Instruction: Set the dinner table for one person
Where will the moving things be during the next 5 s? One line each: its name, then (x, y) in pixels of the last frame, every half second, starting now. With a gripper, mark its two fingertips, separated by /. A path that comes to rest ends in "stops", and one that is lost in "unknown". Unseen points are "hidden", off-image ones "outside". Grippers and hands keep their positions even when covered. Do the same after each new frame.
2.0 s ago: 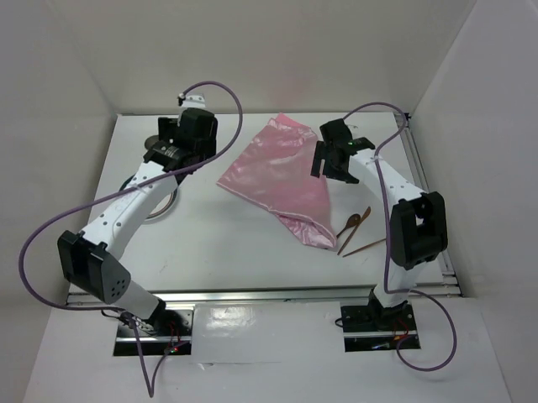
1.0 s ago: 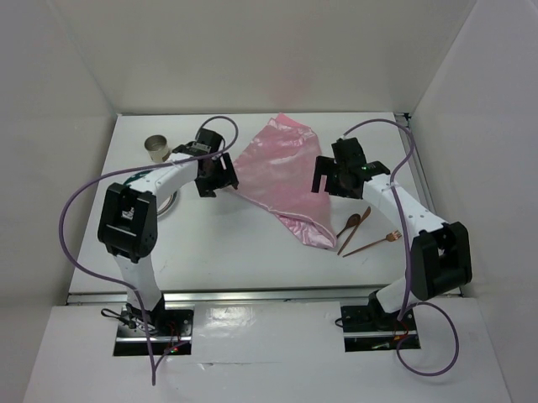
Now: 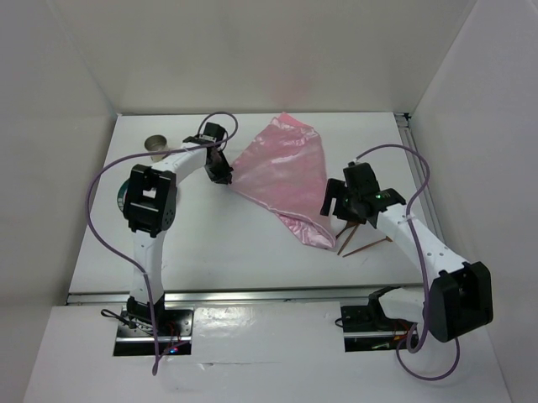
pink satin cloth: (282, 176) (283, 176) (284, 175) (279, 171) (265, 172) (255, 187) (252, 194) (253, 194) (258, 193) (267, 192) (268, 192)
robot's left gripper: (229, 183)/(230, 182) (226, 179)/(226, 179) (227, 161)/(227, 161) (206, 121)/(206, 121) (168, 105)/(168, 105) (181, 115)/(193, 107) (180, 146)/(191, 142) (195, 186)/(205, 183) (201, 201)/(212, 198) (206, 205)/(221, 202) (178, 213)/(201, 204)
robot's right gripper: (322, 212)/(345, 217) (317, 229)/(340, 232) (321, 233)/(325, 233) (326, 175)/(326, 175) (343, 142)/(343, 142) (306, 137)/(320, 135) (309, 159)/(324, 160) (321, 202)/(321, 202) (322, 213)/(322, 213) (339, 205)/(339, 205) (326, 188)/(339, 194)

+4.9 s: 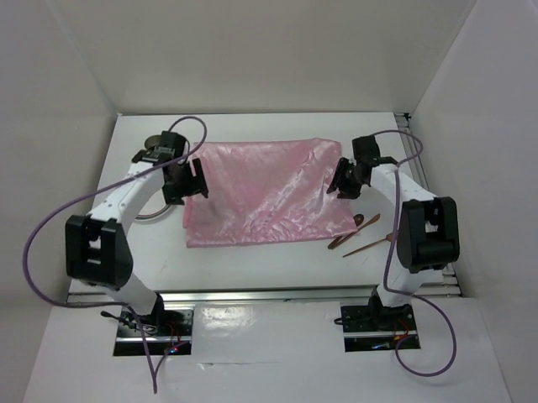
pink satin cloth: (268, 192) (268, 192) (268, 191) (268, 189) (267, 188) (266, 184) (262, 181) stops
robot's left gripper: (184, 203)/(206, 195) (182, 236)/(200, 225) (193, 224)/(193, 224) (194, 193)/(194, 193) (195, 194)/(195, 194) (195, 193)/(195, 193) (187, 164)/(187, 164) (175, 205)/(189, 196) (191, 186)/(200, 182) (198, 186)/(207, 182) (188, 178)/(199, 174)
robot's right gripper: (328, 191)/(338, 196) (327, 201)/(343, 208) (333, 203)/(349, 211) (341, 224)/(353, 233) (344, 230)/(352, 235) (351, 222)/(351, 222) (344, 186)/(344, 186) (334, 205)/(347, 213) (303, 195)/(304, 195) (296, 207)/(296, 207) (304, 214)/(304, 215)

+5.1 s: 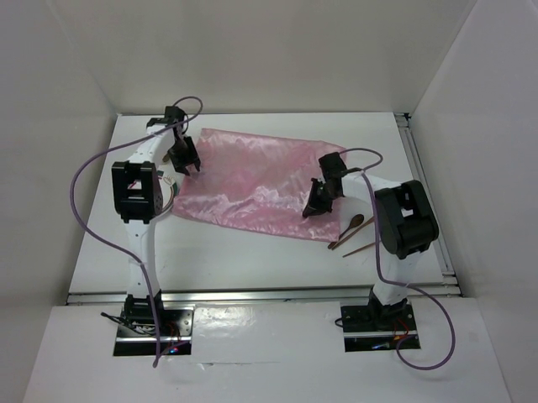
pink satin cloth: (261, 185) (265, 187) (262, 196) stops
robot's left gripper: (188, 174)/(198, 170) (201, 189)/(210, 186) (189, 208)/(200, 205) (162, 225)/(185, 215) (182, 238)/(183, 237) (177, 237)/(180, 234) (171, 196)/(176, 193) (155, 156)/(169, 145) (149, 166)/(168, 154) (139, 151)/(156, 139) (144, 151)/(153, 145)
robot's right gripper: (305, 215)/(305, 215) (286, 197)/(286, 197) (284, 224)/(284, 224) (282, 223)/(285, 223) (284, 218)/(287, 219) (291, 215)/(293, 215) (292, 213)/(295, 213) (290, 198)/(300, 198) (286, 190)/(311, 191) stops

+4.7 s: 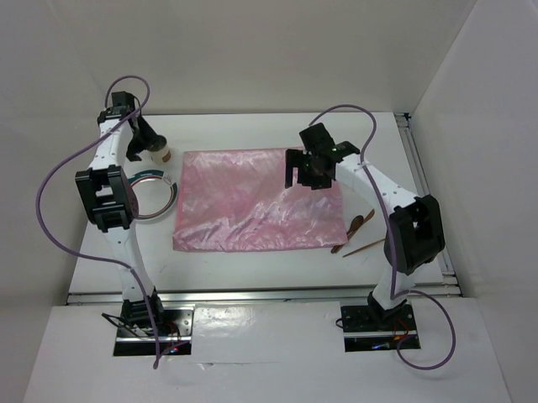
metal cup: (157, 149) (161, 148) (164, 146) (166, 145) (209, 144) (277, 145) (307, 146) (310, 149) stops
robot's left gripper: (140, 159)/(156, 147) (144, 153)/(155, 145) (150, 148)/(153, 146) (153, 146)/(153, 146) (170, 128)/(170, 128) (279, 146)/(279, 146) (296, 145)/(296, 145) (298, 144)/(298, 144) (295, 153)/(306, 149) (273, 127)/(297, 119) (142, 222)/(157, 201)
robot's right gripper: (287, 186)/(312, 187) (285, 186)/(310, 187) (285, 186)/(309, 187) (285, 185)/(310, 187) (294, 180)/(318, 184) (318, 178)/(344, 188) (332, 186)/(357, 198) (334, 188)/(359, 200) (334, 189)/(359, 200) (337, 187)/(363, 198) (335, 184)/(361, 194)

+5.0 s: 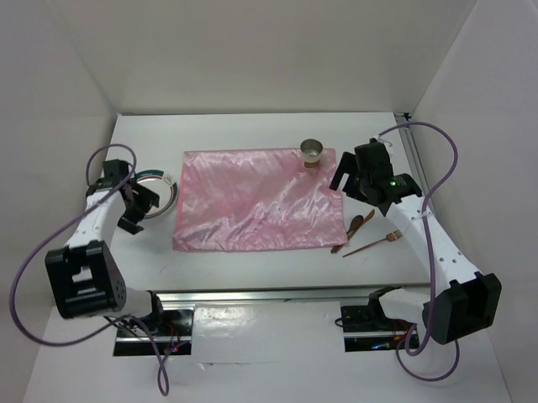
white plate with green rim: (147, 195) (147, 195) (148, 192) (157, 176) (228, 168) (258, 181) (262, 195) stops
dark wooden spoon: (348, 233) (348, 233) (348, 233) (348, 233) (348, 233) (348, 233) (348, 233) (348, 233) (349, 233) (352, 231) (333, 210)
robot's left gripper: (142, 226)/(156, 205) (145, 242)/(151, 218) (146, 222)/(148, 208) (149, 199)/(149, 199) (204, 159)/(204, 159) (235, 198)/(235, 198) (228, 204)/(247, 196) (219, 177)/(240, 171) (223, 186)/(244, 182) (224, 189)/(245, 185) (222, 183)/(244, 179)
robot's right gripper: (334, 184)/(360, 194) (331, 182)/(356, 193) (330, 182)/(356, 192) (329, 182)/(354, 193) (328, 183)/(353, 193) (330, 183)/(355, 194) (341, 225)/(357, 236) (353, 228)/(360, 233) (347, 226)/(353, 230) (349, 227)/(352, 229) (355, 193)/(358, 194)

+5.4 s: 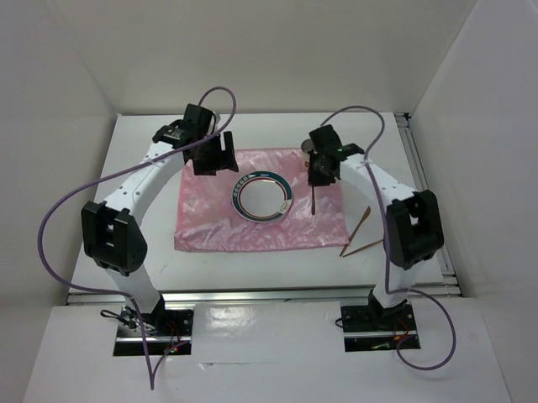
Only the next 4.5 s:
dark wooden spoon: (313, 189) (308, 205) stops
copper knife: (356, 231) (356, 231) (356, 231) (357, 230) (351, 217) (332, 195) (325, 208) stops
robot's left gripper: (216, 173)/(237, 169) (212, 177)/(234, 173) (208, 176)/(231, 172) (208, 176)/(230, 172) (207, 175)/(230, 171) (207, 176)/(229, 172) (205, 175)/(228, 171) (203, 174)/(227, 170) stops
robot's right gripper: (312, 184)/(315, 184) (300, 200)/(315, 201) (357, 210)/(369, 217) (350, 233)/(358, 238) (361, 220)/(361, 220) (326, 203)/(326, 203) (320, 202)/(337, 206) (350, 232)/(365, 245) (350, 242)/(360, 253) (358, 250)/(358, 251)

